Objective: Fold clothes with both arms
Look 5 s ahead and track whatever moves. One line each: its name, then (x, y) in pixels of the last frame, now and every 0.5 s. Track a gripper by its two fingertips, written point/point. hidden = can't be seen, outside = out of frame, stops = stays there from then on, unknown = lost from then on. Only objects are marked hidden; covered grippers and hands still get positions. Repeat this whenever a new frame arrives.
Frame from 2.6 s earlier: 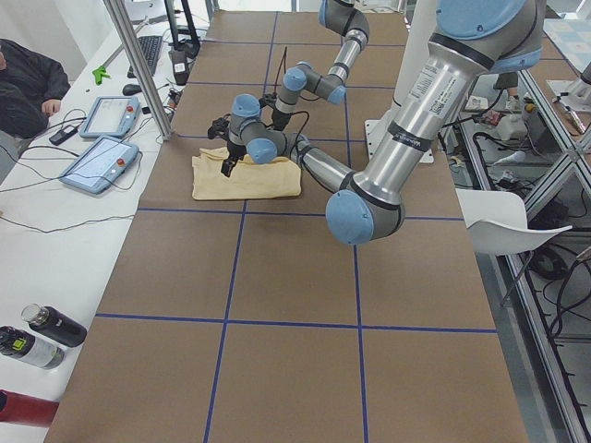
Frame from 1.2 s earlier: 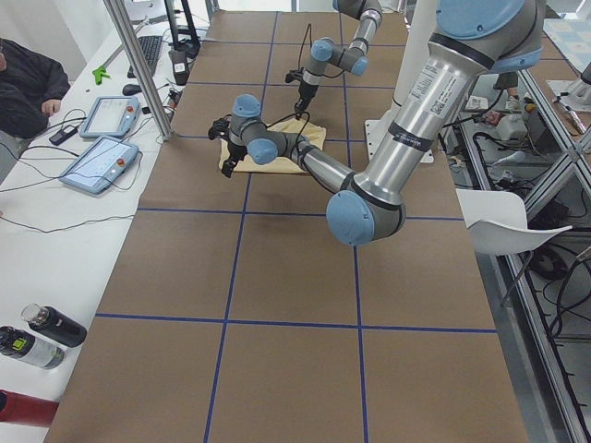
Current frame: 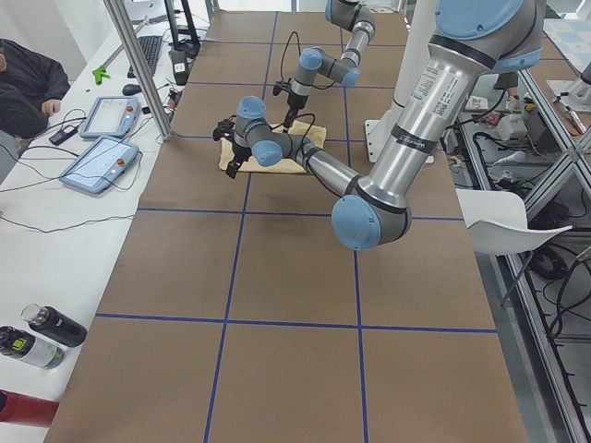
robot's left gripper: (232, 177)/(245, 162) (233, 177)/(246, 162) (233, 177)/(246, 162) (234, 177)/(247, 161) (256, 169)/(265, 152) (304, 166)/(306, 148) (318, 170)/(317, 153) (318, 173)/(317, 158) (318, 173)/(317, 160) (317, 171)/(317, 162) (316, 164)/(316, 164)
robot's right gripper: (285, 134)/(290, 127) (288, 136)/(289, 133) (292, 132)/(292, 132) (297, 122)/(297, 122) (289, 112)/(292, 107) (297, 96)/(302, 89) (298, 95)/(304, 88) (299, 96)/(305, 89) (300, 96)/(305, 90) (300, 97)/(305, 90) (305, 104)/(311, 97)

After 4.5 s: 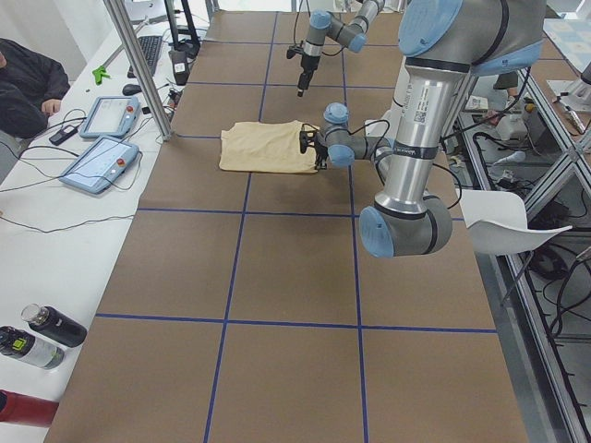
pale yellow garment: (272, 148) (272, 147) (271, 147) (271, 147) (271, 147) (271, 146) (272, 145) (273, 144) (289, 141) (313, 136) (310, 140)
robot's left gripper: (317, 171)/(317, 163) (316, 164)/(316, 164) (317, 164)/(317, 163) (317, 164)/(317, 163) (317, 163)/(317, 163) (317, 163)/(317, 163) (317, 163)/(317, 162) (318, 159)/(318, 159) (331, 135)/(331, 135) (352, 112)/(352, 111) (319, 131)/(319, 130)
robot's right gripper: (300, 97)/(306, 90) (305, 104)/(311, 98) (308, 116)/(317, 111) (310, 126)/(319, 122) (314, 131)/(322, 126) (317, 131)/(323, 127) (319, 131)/(322, 129) (320, 128)/(320, 128) (329, 106)/(330, 106) (345, 82)/(345, 82) (323, 99)/(323, 99)

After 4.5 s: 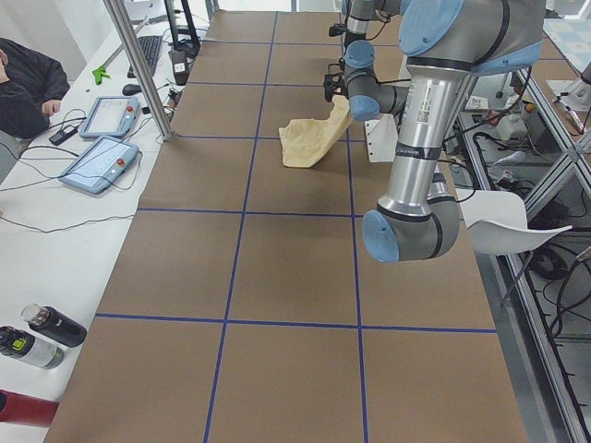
pale yellow garment: (314, 136) (310, 141) (306, 145) (302, 145) stops
robot's left gripper: (351, 112)/(351, 111) (318, 131)/(318, 131) (292, 148)/(292, 148) (283, 150)/(283, 149) (273, 152)/(274, 147) (271, 151)/(278, 133) (265, 173)/(278, 156) (244, 227)/(265, 210) (250, 298)/(273, 274) (276, 342)/(293, 312) (297, 347)/(308, 313)
robot's right gripper: (345, 82)/(345, 82) (322, 99)/(323, 99) (301, 110)/(301, 110) (289, 109)/(289, 109) (282, 109)/(286, 106) (274, 96)/(283, 89) (277, 61)/(283, 52) (290, 24)/(290, 15) (312, 6)/outside stops

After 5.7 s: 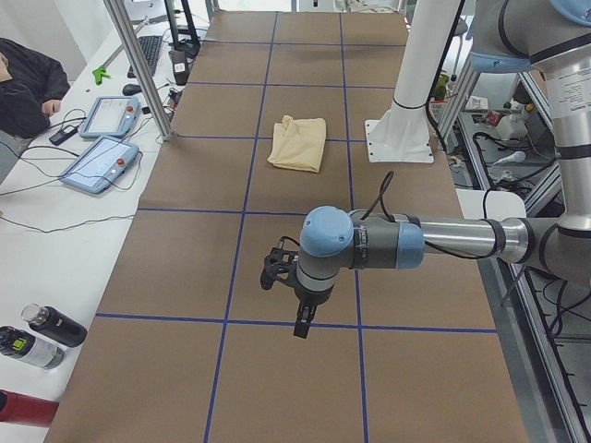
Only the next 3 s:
robot's left gripper: (302, 331)/(312, 297) (312, 326)/(318, 290) stops

